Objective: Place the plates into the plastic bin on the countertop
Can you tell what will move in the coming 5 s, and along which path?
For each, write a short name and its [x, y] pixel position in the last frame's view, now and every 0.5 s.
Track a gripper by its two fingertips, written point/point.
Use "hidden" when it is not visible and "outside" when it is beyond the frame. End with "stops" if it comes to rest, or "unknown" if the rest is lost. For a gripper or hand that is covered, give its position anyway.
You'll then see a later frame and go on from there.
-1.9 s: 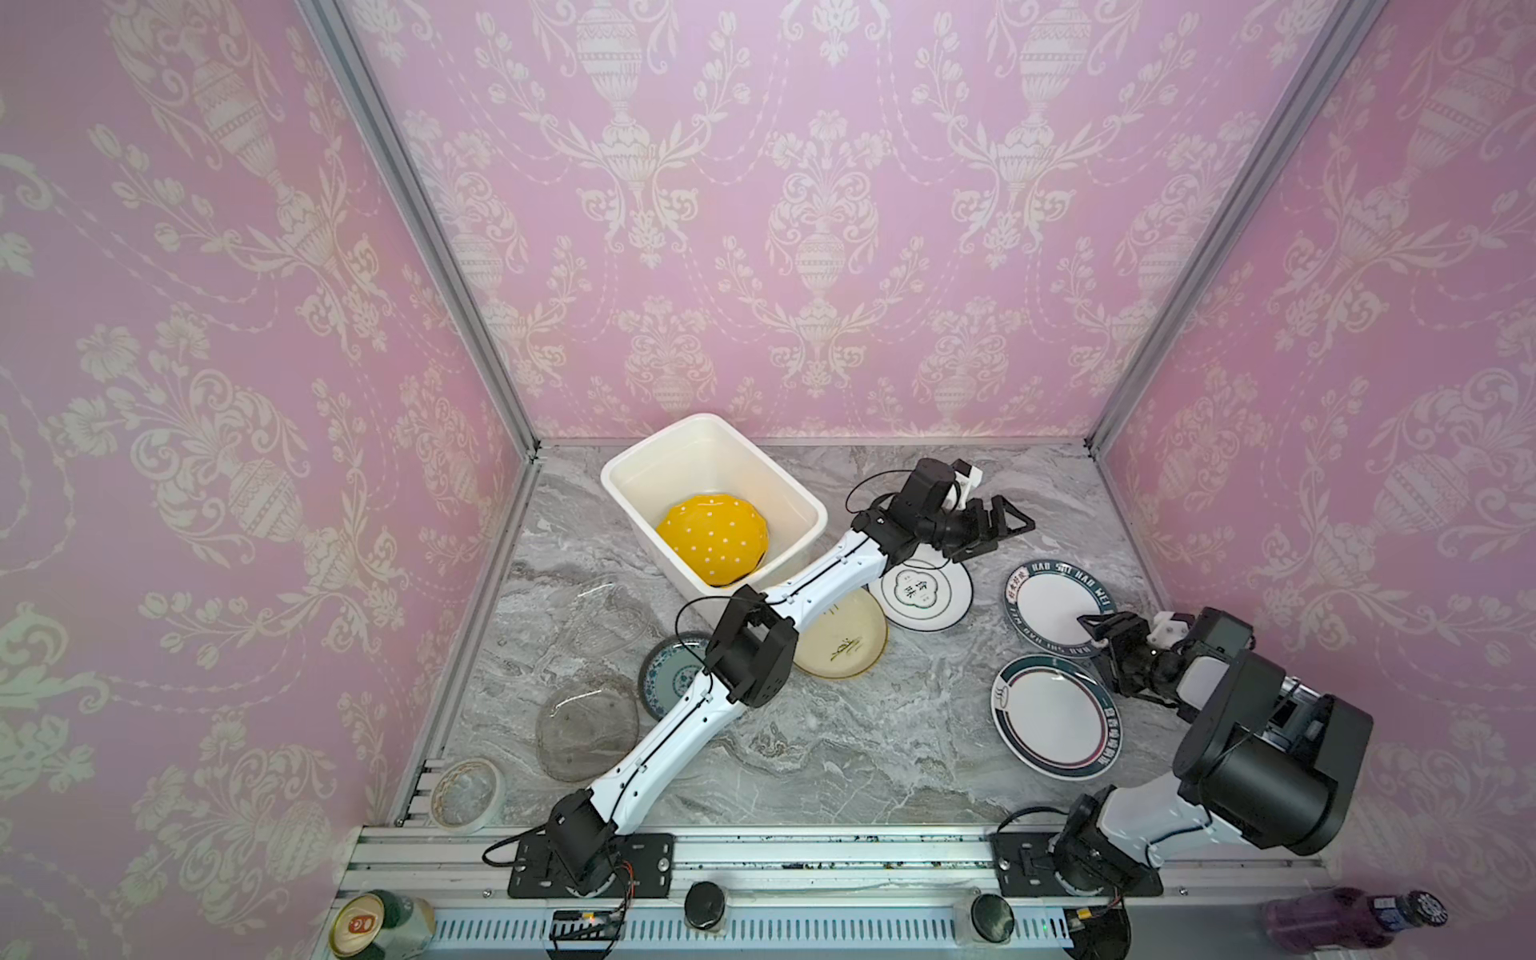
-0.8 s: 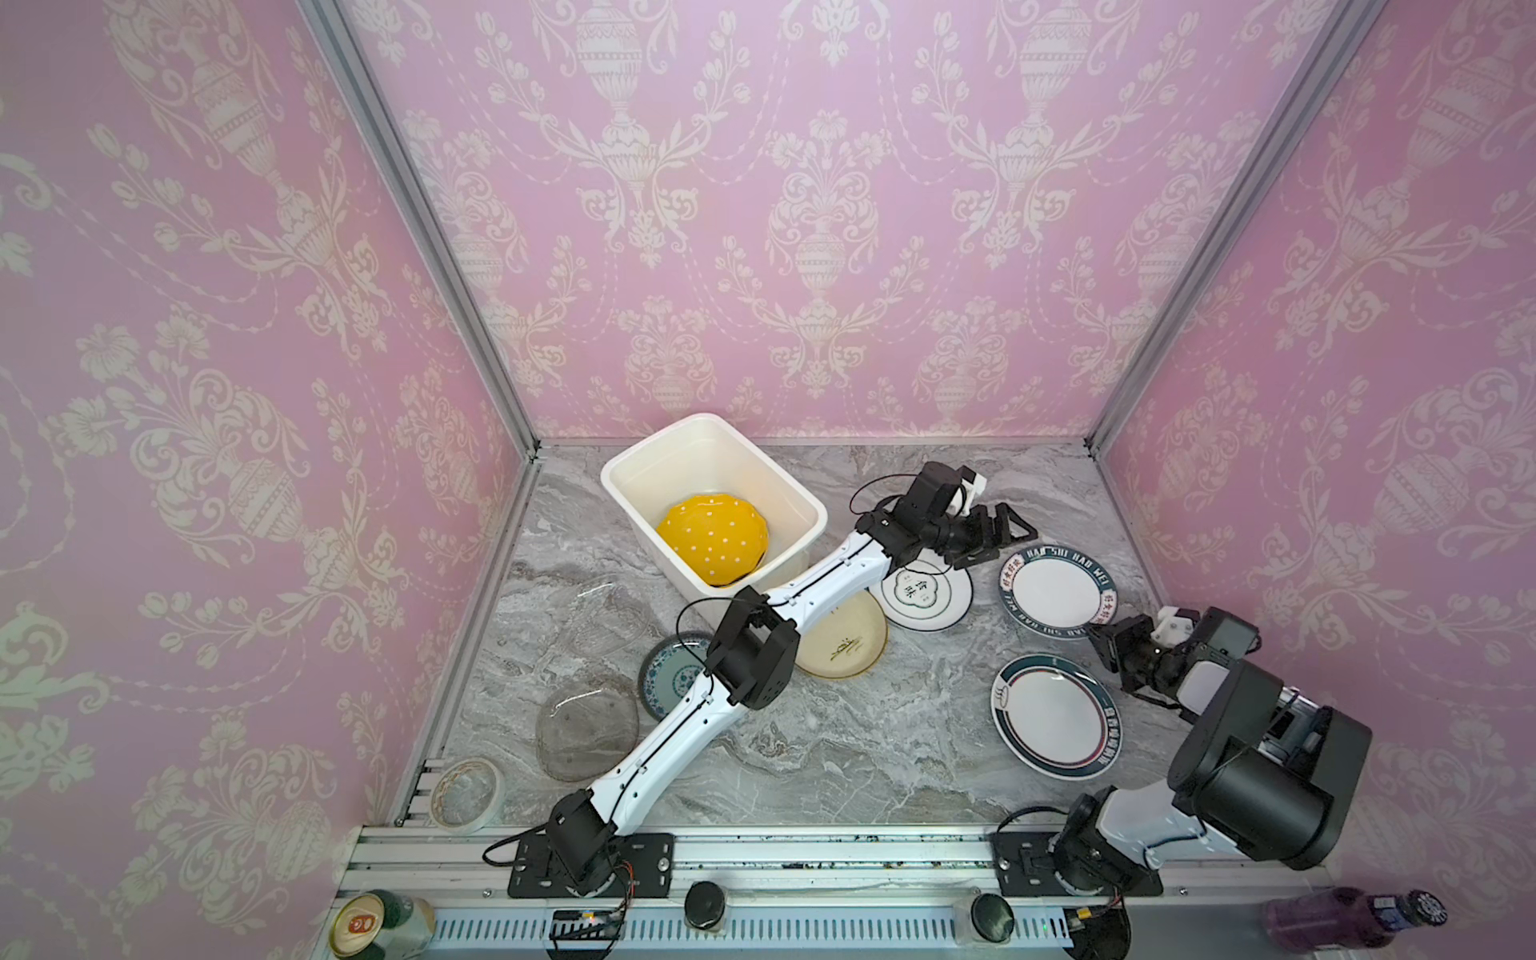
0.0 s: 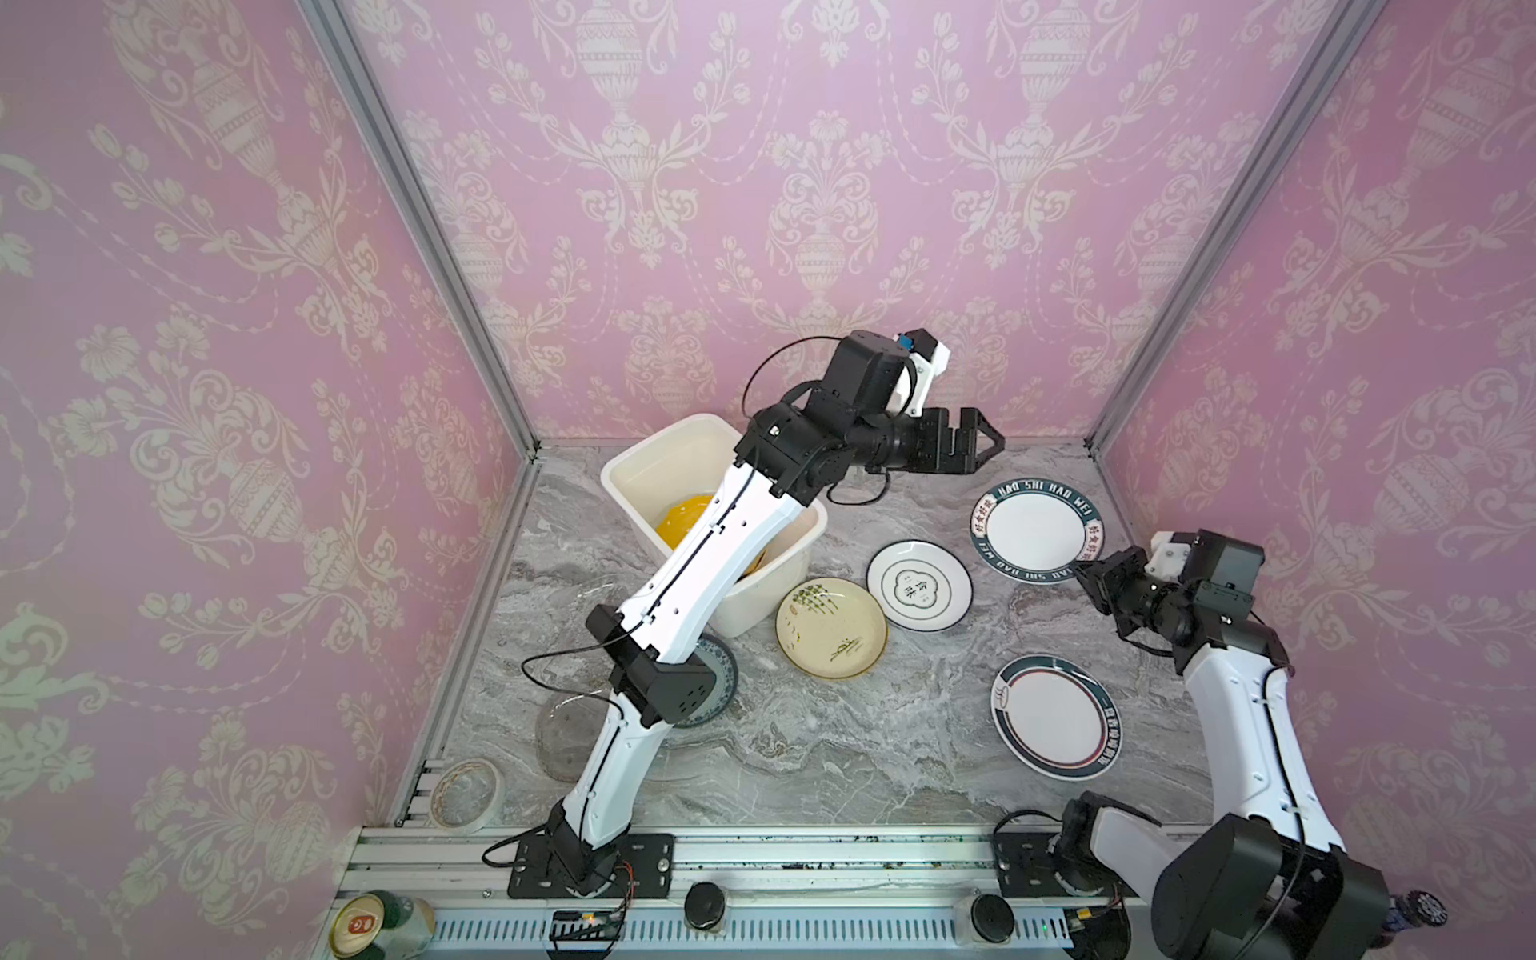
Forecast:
white plate with lettered green rim: [1037, 530] [953, 507] [852, 480] [766, 467] [716, 496] [709, 513] [704, 512] [703, 515] [703, 522] stops
robot's left gripper: [936, 443]/[999, 442] [764, 489]/[832, 494] [639, 507]/[704, 486] [569, 558]/[641, 527] [577, 545]/[648, 514] [580, 532]/[651, 503] [587, 532]/[658, 505] [587, 533]/[659, 511] [579, 540]/[652, 517] [574, 544]/[648, 521] [558, 547]/[633, 520]
robot's right gripper: [1072, 564]/[1073, 566] [993, 545]/[994, 547] [902, 467]/[903, 469] [810, 468]/[812, 469] [757, 508]/[758, 510] [736, 529]/[737, 530] [723, 530]/[724, 532] [720, 540]/[721, 541] [715, 530]/[724, 545] [711, 522]/[728, 551] [699, 508]/[729, 544]

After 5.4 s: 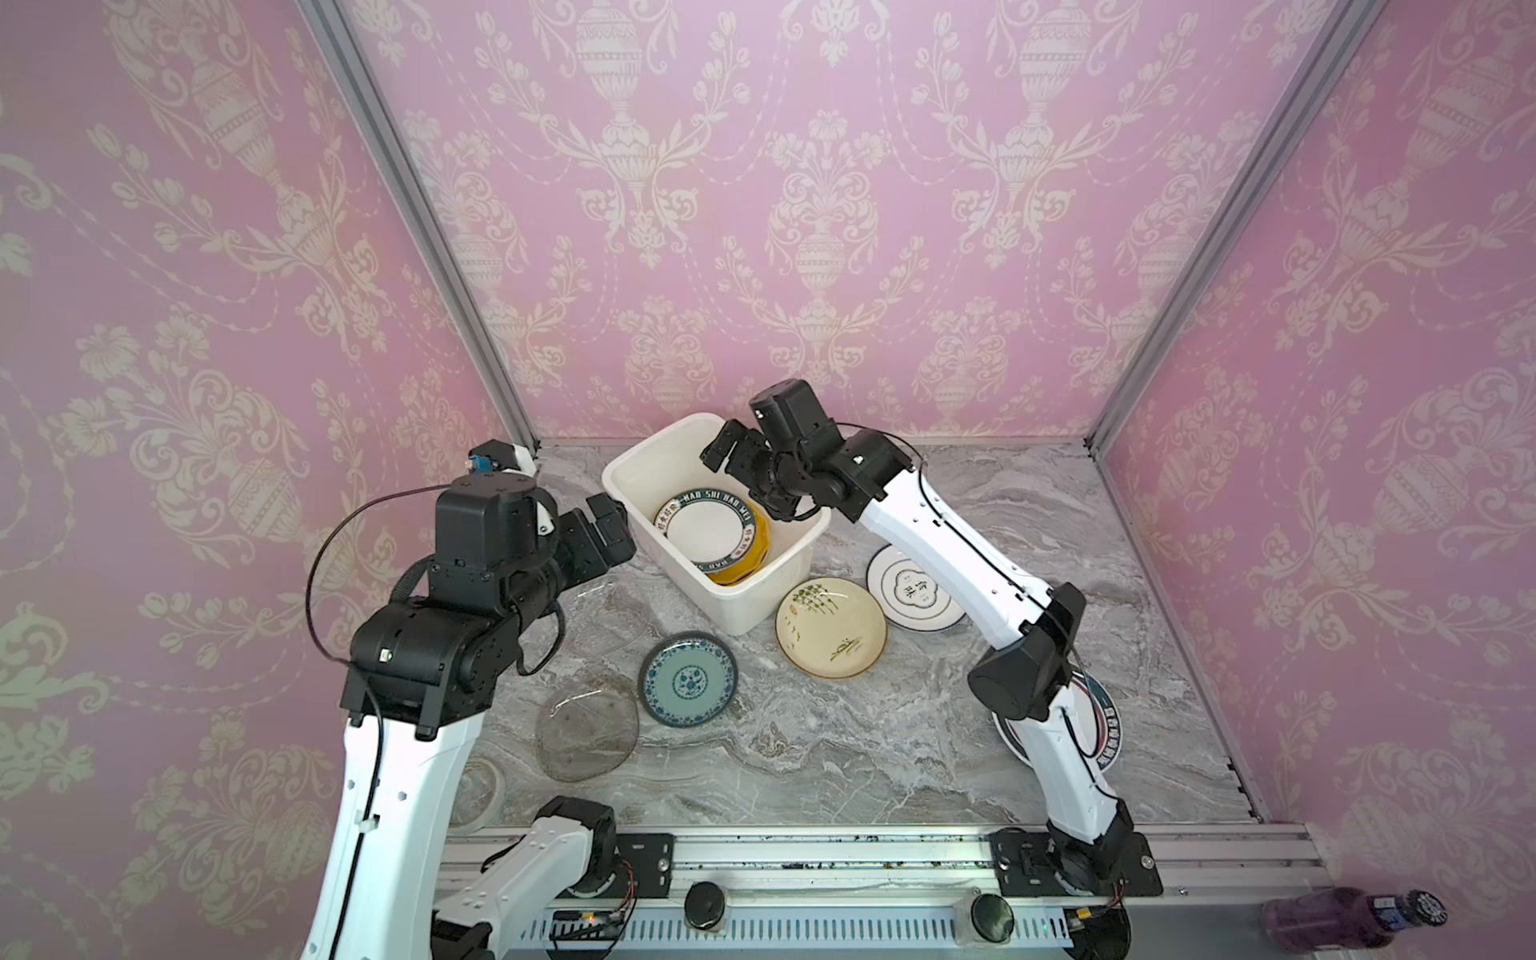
robot's left gripper: [550, 541]/[624, 509] [635, 495]/[698, 471] [864, 572]/[937, 588] [936, 646]/[1001, 655] [963, 674]/[1021, 672] [976, 678]/[1031, 674] [977, 686]/[1031, 681] [987, 692]/[1033, 685] [994, 693]/[1031, 685] [996, 699]/[1024, 692] [1004, 699]/[1018, 696]
robot's right gripper: [705, 454]/[755, 490] [884, 505]/[938, 530] [1046, 611]/[1099, 662] [1091, 686]/[1141, 753] [1119, 694]/[1144, 767] [1133, 696]/[1154, 765] [1123, 698]/[1142, 764] [1114, 706]/[1133, 772] [1092, 695]/[1113, 759] stops

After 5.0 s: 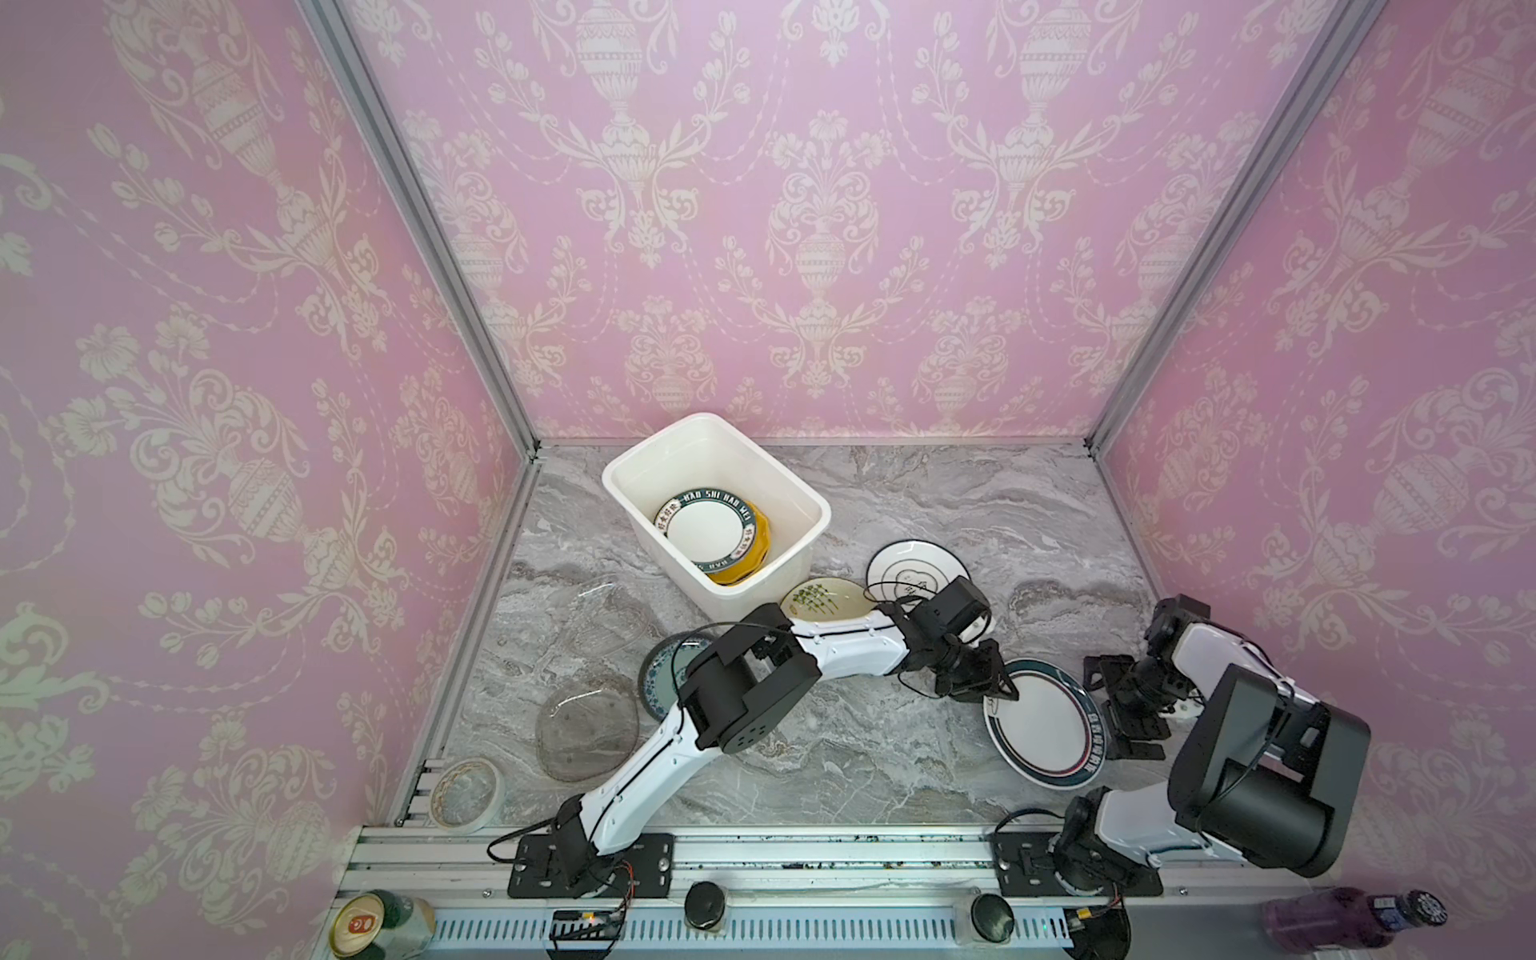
white plate with green and red rim: [1044, 722] [1046, 722] [1068, 689] [1034, 564] [918, 469] [838, 475] [824, 468] [806, 459] [787, 454] [761, 470] [736, 486]
robot's left gripper: [1004, 699]/[1018, 696] [1010, 699]/[1013, 698] [1028, 661]/[1032, 660] [989, 540]/[993, 539] [869, 457]/[873, 456] [795, 481]/[798, 478] [793, 484]/[795, 481] [779, 497]/[796, 471] [653, 502]/[704, 457] [577, 507]/[649, 474] [576, 509]/[651, 483]
robot's right gripper: [1086, 692]/[1106, 755] [1089, 679]/[1110, 743] [1164, 526]/[1171, 595] [1173, 409]/[1168, 474] [1053, 420]/[1062, 474] [932, 492]/[950, 528] [866, 491]/[873, 506] [857, 479]/[858, 481] [811, 455]/[812, 457] [741, 502]/[743, 504] [741, 513]/[743, 515]

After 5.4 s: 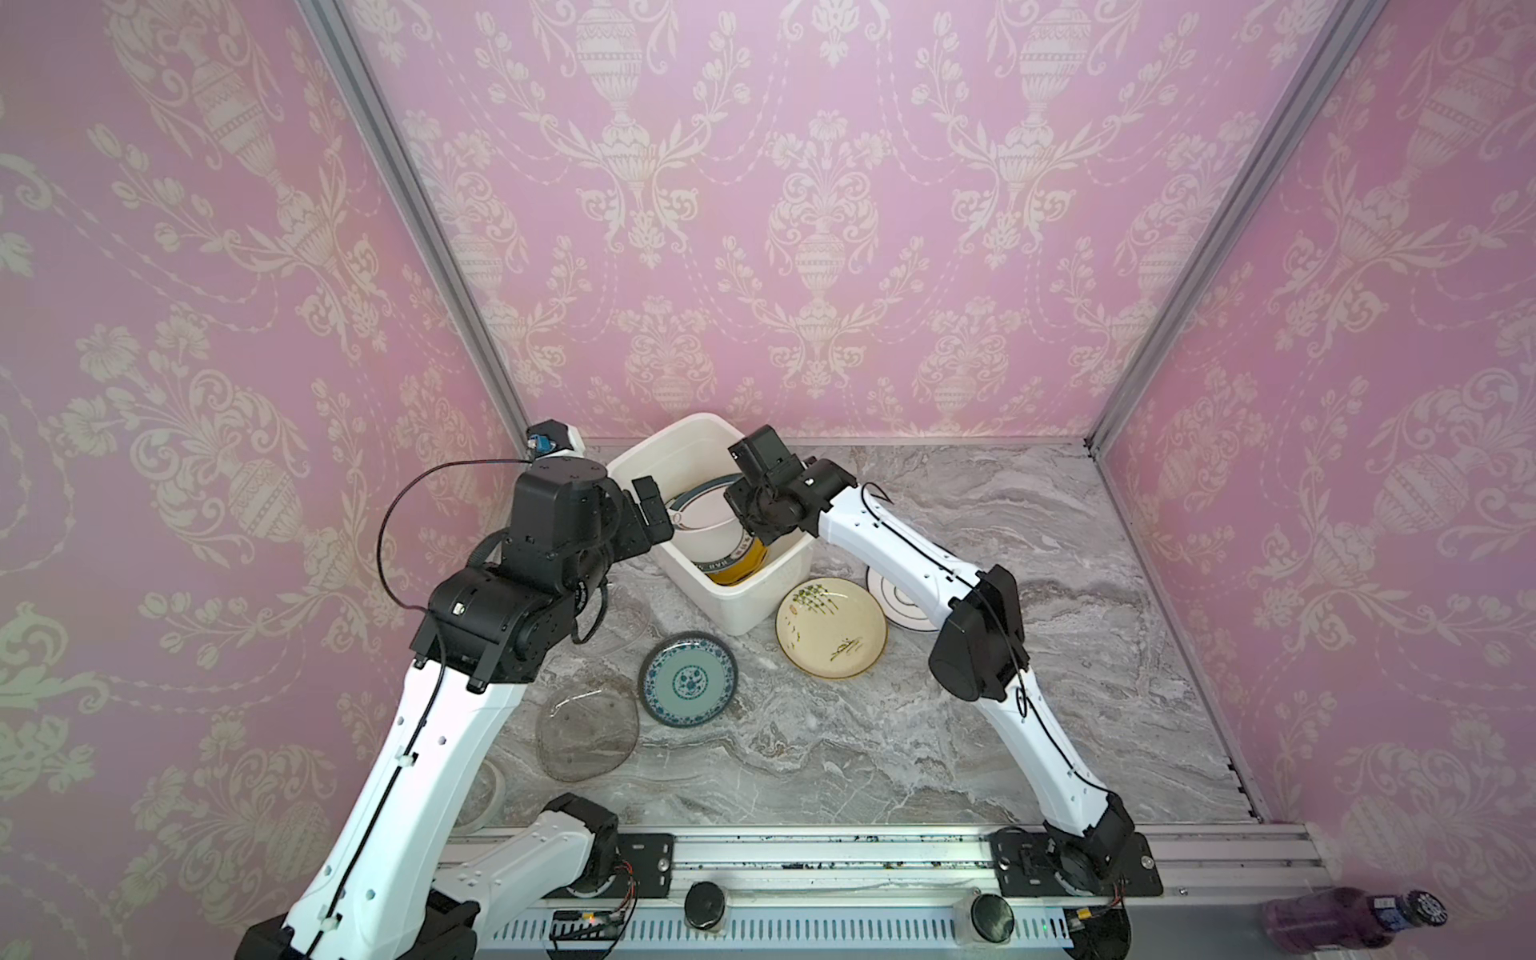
white plate with green and red rim: [715, 499] [710, 492] [703, 499] [703, 505] [704, 510] [705, 517] [709, 524] stops
robot's left gripper: [580, 514]/[656, 489] [583, 515]/[659, 493] [581, 518]/[657, 496] [569, 519]/[647, 497] [567, 519]/[645, 497] [562, 518]/[641, 497] [555, 518]/[634, 496] [550, 517]/[630, 495] [535, 515]/[617, 490] [529, 523]/[607, 489] [615, 494]/[684, 468]
robot's right gripper: [739, 509]/[740, 511] [731, 500]/[732, 502] [718, 510]/[720, 511] [717, 521]/[718, 523] [718, 521]/[718, 523] [717, 520]/[722, 537] [717, 524]/[726, 559] [715, 507]/[728, 560] [718, 504]/[734, 558] [704, 461]/[731, 518] [784, 436]/[824, 482]

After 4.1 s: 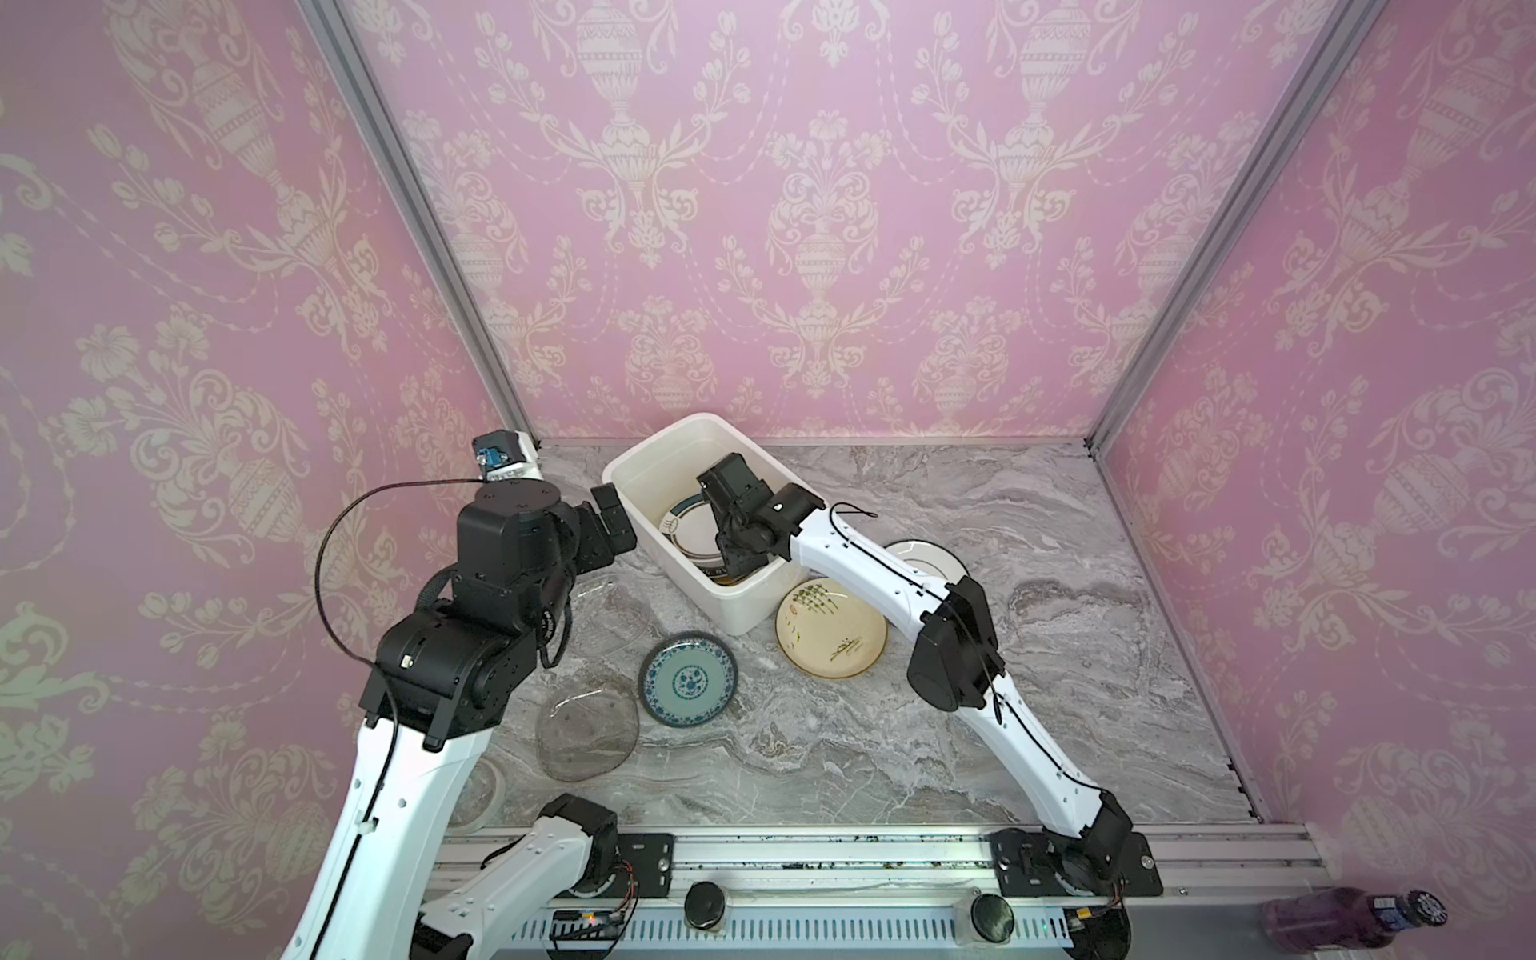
robot's left gripper: [531, 516]/[614, 490] [533, 527]/[610, 491] [641, 489]/[710, 466] [804, 451]/[875, 450] [862, 490]/[926, 476] [906, 500]/[962, 479] [929, 522]/[981, 505] [911, 521]/[964, 512] [893, 534]/[944, 524] stops
robot's right gripper: [716, 498]/[733, 552] [704, 457]/[736, 514] [827, 443]/[864, 489] [956, 541]/[981, 589] [964, 583]/[987, 630] [961, 602]/[982, 648] [940, 598]/[956, 642] [932, 598]/[945, 637] [927, 597]/[938, 635] [926, 594]/[932, 624] [927, 589]/[928, 605]

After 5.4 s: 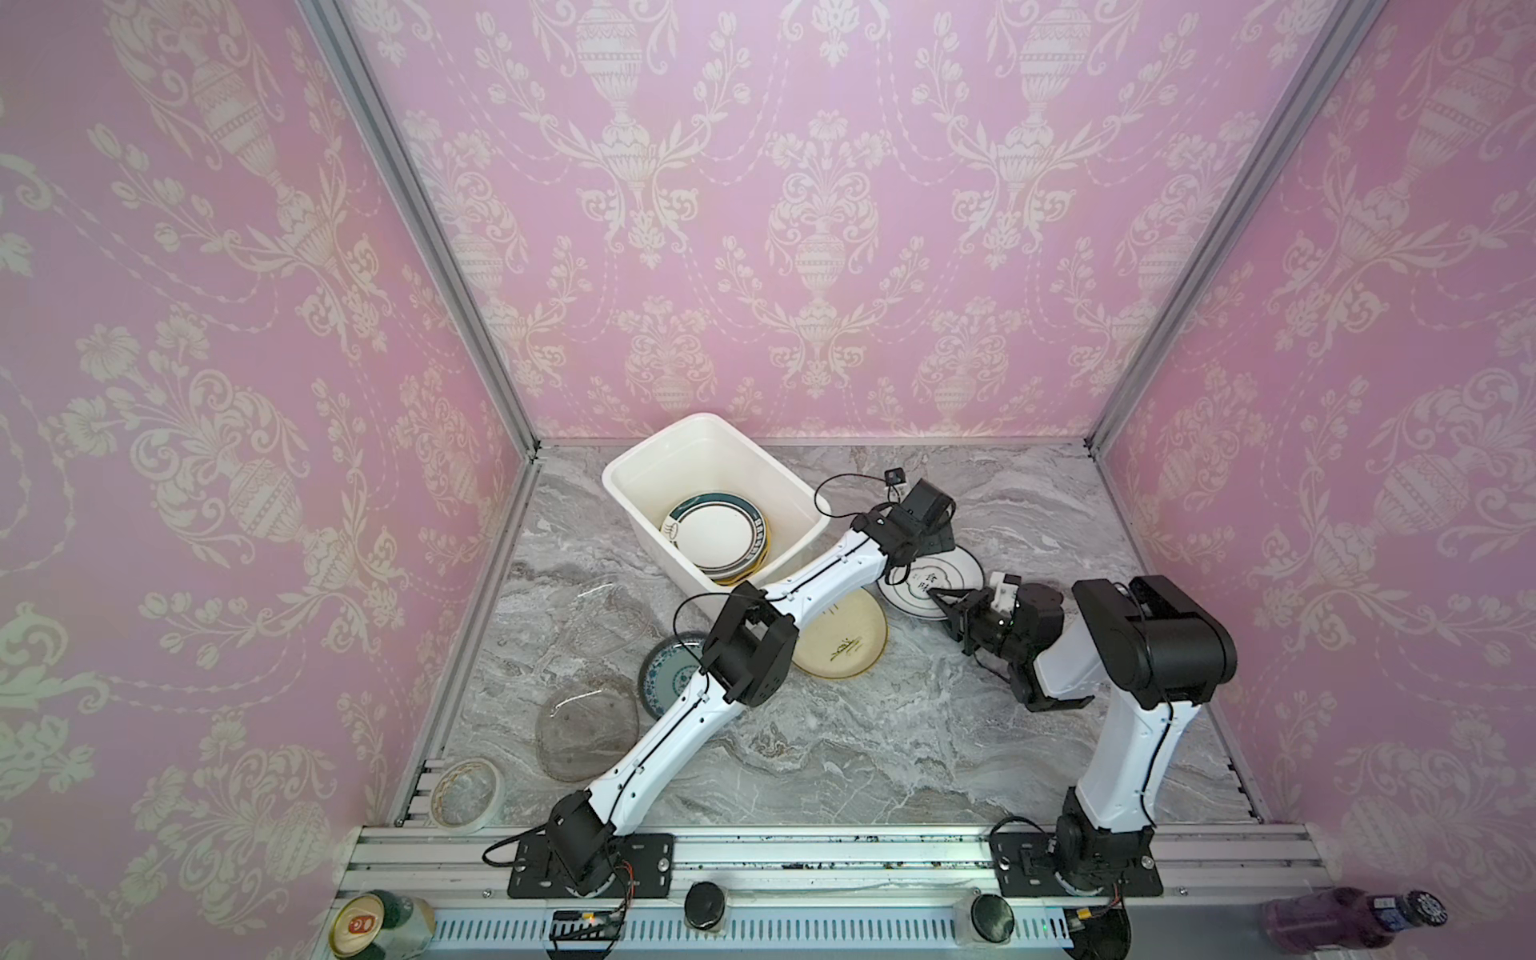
white plate with thin black rim: [931, 578] [938, 580] [961, 582] [990, 596] [998, 591] [962, 560] [875, 501] [769, 492] [725, 492] [713, 497] [718, 528]
robot's left gripper: [889, 539]/[940, 529] [886, 542]/[938, 533] [906, 514]/[962, 504] [930, 442]/[996, 438] [809, 411]/[884, 400] [631, 530]/[701, 495] [598, 571]/[660, 529] [582, 563]/[641, 520] stops
robot's right gripper: [930, 591]/[930, 598] [933, 595]/[934, 600] [960, 587]/[962, 591] [995, 626]/[998, 630] [1004, 619]/[1007, 623] [973, 579]/[976, 583] [881, 520]/[884, 525] [767, 497]/[771, 501] [727, 507]/[731, 511] [711, 508]/[714, 513] [717, 528]/[720, 533]

